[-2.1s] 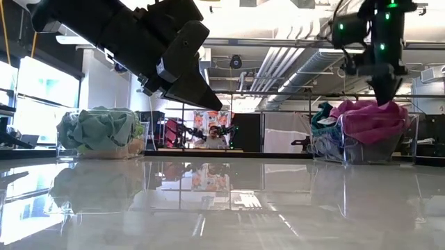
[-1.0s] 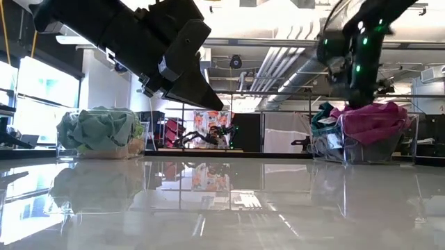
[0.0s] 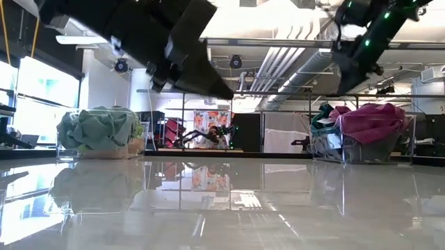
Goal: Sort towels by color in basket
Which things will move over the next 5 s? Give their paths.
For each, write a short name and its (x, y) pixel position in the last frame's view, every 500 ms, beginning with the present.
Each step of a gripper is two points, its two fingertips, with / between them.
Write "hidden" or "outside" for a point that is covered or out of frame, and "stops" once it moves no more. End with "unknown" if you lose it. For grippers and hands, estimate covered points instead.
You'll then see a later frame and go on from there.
gray towel: hidden hidden hidden hidden hidden hidden hidden hidden (82, 138) (205, 125) (214, 139)
robot's left gripper: (230, 97)/(230, 97) (248, 66)/(248, 66) (249, 59)/(249, 59) (218, 21)/(218, 21) (71, 25)/(71, 25) outside outside outside (106, 144)/(111, 139) (200, 98)/(207, 85) (212, 89)/(218, 74)
robot's right gripper: (339, 98)/(339, 98) (349, 112)/(349, 112) (348, 123)/(348, 123) (313, 79)/(313, 79) (305, 73)/(305, 73) (305, 89)/(305, 89) (305, 89)/(305, 89) (304, 90)/(304, 90) (303, 90)/(302, 91) (303, 83)/(302, 86) (250, 61)/(243, 70)

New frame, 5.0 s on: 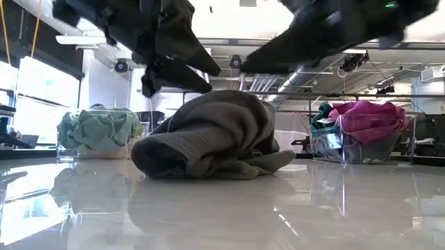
gray towel: (214, 139) (211, 141) (209, 143) (232, 144) (293, 145) (356, 148) (421, 153) (317, 86) (346, 42) (353, 65) (359, 89)
robot's left gripper: (212, 89)/(218, 74) (182, 132)/(189, 128) (187, 153)/(195, 151) (179, 97)/(187, 96) (172, 110)/(180, 108) (180, 108)/(189, 105) (204, 110)/(212, 107) (209, 106)/(217, 103) (210, 106)/(217, 103) (211, 103)/(219, 100) (216, 96)/(224, 93)
robot's right gripper: (250, 61)/(243, 70) (209, 133)/(205, 135) (213, 192)/(208, 186) (221, 189)/(221, 189) (270, 183)/(269, 182) (346, 166)/(344, 166) (416, 165)/(411, 165) (328, 61)/(329, 63) (345, 17)/(347, 17) (365, 76)/(368, 76) (359, 118)/(362, 117)

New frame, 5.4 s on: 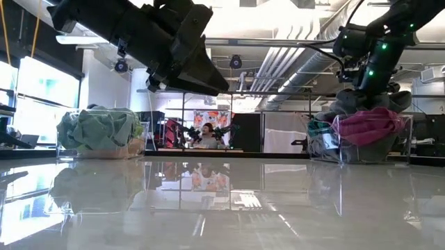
gray towel: (364, 108) (367, 104) (367, 105) (361, 106) (358, 114) (358, 118) (359, 117) (360, 117) (359, 112) (358, 106) (357, 102)
robot's left gripper: (218, 93)/(226, 89) (244, 68)/(252, 62) (290, 57)/(297, 52) (308, 79)/(316, 76) (318, 79)/(326, 76) (321, 76)/(329, 73) (320, 76)/(328, 73) (310, 68)/(318, 65) (287, 26)/(293, 21) (208, 5)/outside (154, 2)/outside
robot's right gripper: (352, 124)/(361, 120) (343, 86)/(353, 85) (368, 79)/(375, 79) (351, 104)/(351, 104) (341, 133)/(341, 133) (337, 120)/(339, 120) (348, 91)/(355, 92) (347, 131)/(347, 131) (344, 124)/(349, 124) (351, 50)/(360, 57) outside

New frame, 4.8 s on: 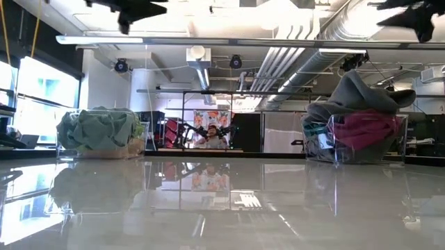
robot's left gripper: (170, 11)/(171, 3) (141, 2)/outside (141, 17)/(141, 7) (141, 19)/(141, 10) (144, 24)/(145, 15) (136, 19)/(133, 12) (123, 50)/(123, 50) (109, 58)/(109, 58) stops
robot's right gripper: (373, 17)/(373, 29) outside (365, 7)/(364, 7) (369, 16)/(369, 16) (362, 51)/(362, 51) (361, 58)/(361, 58) stops

